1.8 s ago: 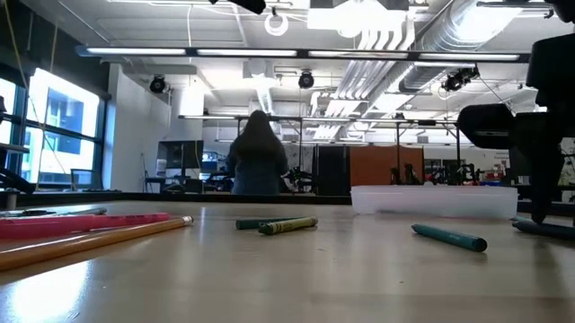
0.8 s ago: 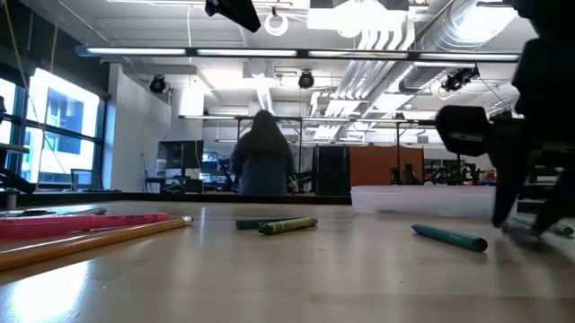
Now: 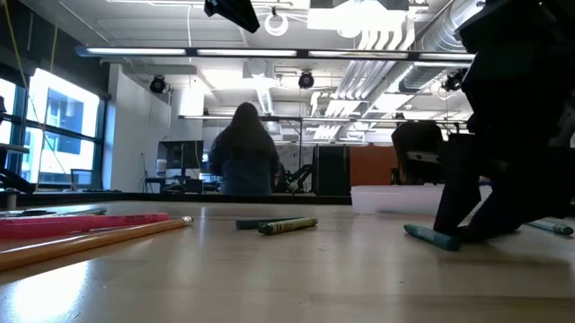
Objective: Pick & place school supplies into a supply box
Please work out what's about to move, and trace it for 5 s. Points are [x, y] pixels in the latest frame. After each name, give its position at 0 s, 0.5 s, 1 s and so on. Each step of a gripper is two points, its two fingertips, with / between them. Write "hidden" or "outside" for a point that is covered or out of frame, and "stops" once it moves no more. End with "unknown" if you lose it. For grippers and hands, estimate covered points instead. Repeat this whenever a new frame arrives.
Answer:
dark blue crayon: [482, 233] [474, 230] [417, 125] [409, 168] hidden hidden hidden hidden hidden hidden hidden
dark teal crayon: [432, 237] [404, 237] [415, 237] [431, 237] [426, 237] stops
robot's right gripper: [479, 292]/[460, 284] [433, 228]/[431, 228] [392, 129]/[392, 128] [387, 171]/[387, 171] [383, 178]/[384, 176] [372, 168]/[375, 166] [394, 178]/[386, 176] [502, 206]/[481, 205] [558, 205]/[530, 202] outside/[548, 236] [552, 276]/[522, 269]

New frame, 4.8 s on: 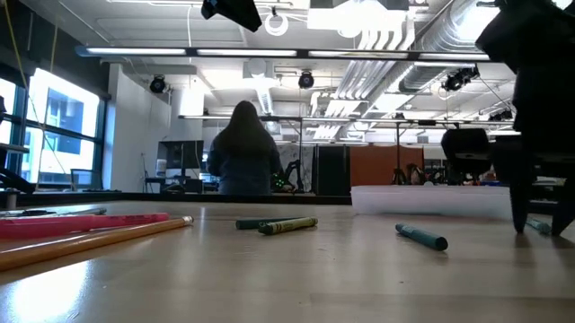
light teal crayon: [535, 224] [536, 225] [537, 225] [521, 213] [494, 193] [467, 172] hidden hidden hidden hidden hidden
robot's left gripper: [256, 32]/[260, 26] [256, 32]/[260, 26] [256, 32]/[260, 26] [256, 31]/[260, 26] [256, 31]/[260, 26] [256, 31]/[260, 26] [256, 31]/[260, 26] [256, 31]/[260, 26] [257, 31]/[260, 26] [259, 29]/[262, 23] [208, 86]/[211, 82]
robot's right gripper: [562, 252]/[533, 246] [557, 280]/[527, 273] [562, 261]/[536, 254] [555, 260]/[547, 257] [475, 217]/[474, 217] [383, 158]/[383, 158] [361, 160]/[361, 160] [365, 172]/[365, 172] [356, 162]/[356, 158] [321, 86]/[319, 87] [390, 100]/[365, 103]

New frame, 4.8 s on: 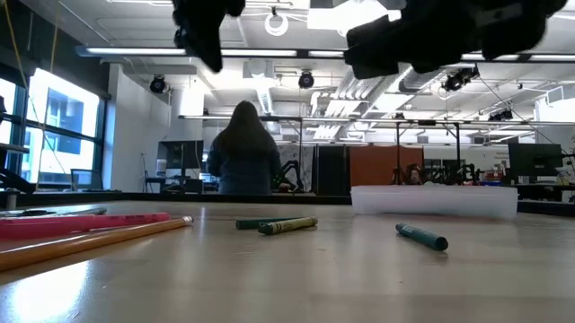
dark teal crayon: [422, 237] [415, 237] [408, 236] [401, 236] [381, 239] [362, 198] [342, 157] [336, 129] [382, 152] [401, 164] hidden
robot's left gripper: [216, 74]/[219, 69] [216, 67]/[218, 62] [214, 59]/[217, 54] [213, 59]/[216, 55] [213, 59]/[216, 55] [213, 59]/[215, 55] [211, 60]/[214, 55] [203, 52]/[206, 46] [218, 44]/[222, 37] stops
robot's right gripper: [368, 56]/[350, 61] [395, 167]/[362, 167] [424, 220]/[389, 215] [439, 267]/[403, 263] [422, 281]/[412, 280] [402, 293]/[381, 288] [357, 259]/[355, 259] [339, 121]/[338, 121] [378, 153]/[378, 153] [389, 172]/[389, 172] [343, 100]/[343, 105]

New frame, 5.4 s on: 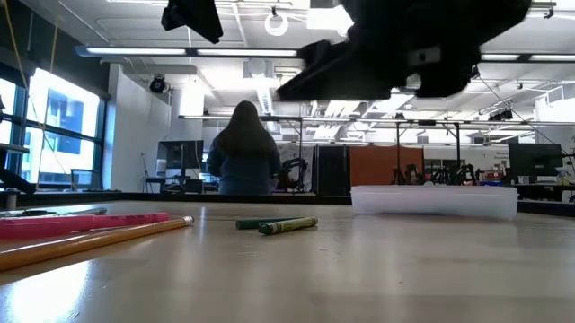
yellow-green crayon: [288, 225] [288, 225] [293, 225] [283, 228] [325, 126] [381, 153] hidden hidden hidden hidden hidden
dark green crayon: [271, 223] [271, 223] [271, 223] [271, 223] [271, 223] [271, 223] [271, 223] [271, 223] [273, 223] [274, 223] [302, 212]
robot's right gripper: [291, 94]/[282, 95] [287, 216]/[275, 213] [308, 257]/[297, 253] [276, 279]/[275, 279] [306, 131]/[305, 131] [364, 154]/[364, 154] [373, 175]/[373, 175] [317, 59]/[311, 61] [228, 190]/[221, 185] [267, 239]/[259, 232] [248, 195]/[247, 195]

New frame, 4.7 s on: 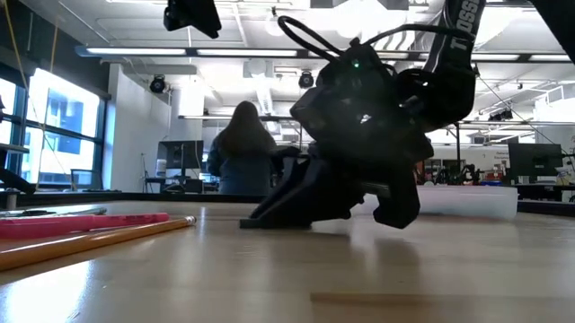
dark green crayon: [275, 223] [320, 205] [365, 187] [402, 172] hidden hidden hidden hidden hidden hidden hidden
robot's left gripper: [217, 39]/[220, 30] [213, 42]/[216, 33] [209, 45]/[213, 37] [209, 46]/[213, 38] [146, 71]/[150, 67] [94, 90]/[100, 86] [97, 168]/[106, 164] [92, 209]/[104, 207] [100, 217]/[113, 216] [99, 218]/[106, 218] [123, 211]/[128, 210]
robot's right gripper: [270, 238]/[266, 235] [254, 130]/[254, 130] [363, 136]/[363, 136] [382, 173]/[383, 173] [369, 159]/[372, 160] [363, 145]/[366, 148] stops

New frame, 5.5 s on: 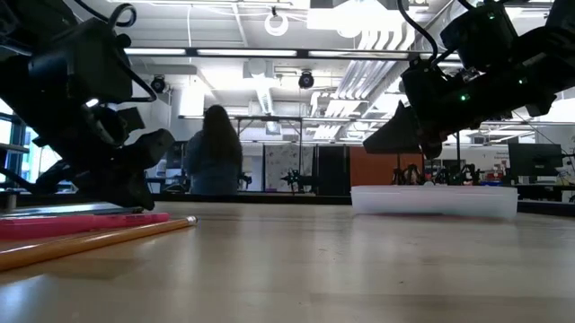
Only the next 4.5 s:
grey marker: [69, 213] [69, 213] [69, 213] [74, 213] [74, 213] [73, 213] [68, 213] [60, 213] [52, 214] [47, 214]
robot's left gripper: [140, 211]/[151, 209] [144, 222]/[153, 222] [149, 219]/[159, 219] [165, 219]/[166, 218] [163, 220]/[182, 218] [156, 221]/[172, 221] [140, 220]/[154, 222] [130, 222]/[151, 226] [126, 224]/[143, 227] [134, 227]/[135, 227]
robot's right gripper: [363, 147]/[366, 150] [367, 154]/[369, 156] [368, 157]/[371, 159] [368, 157]/[371, 159] [368, 157]/[371, 160] [372, 160]/[374, 163] [382, 160]/[383, 164] [383, 159]/[384, 163] [384, 162]/[386, 166] [386, 164]/[388, 168]

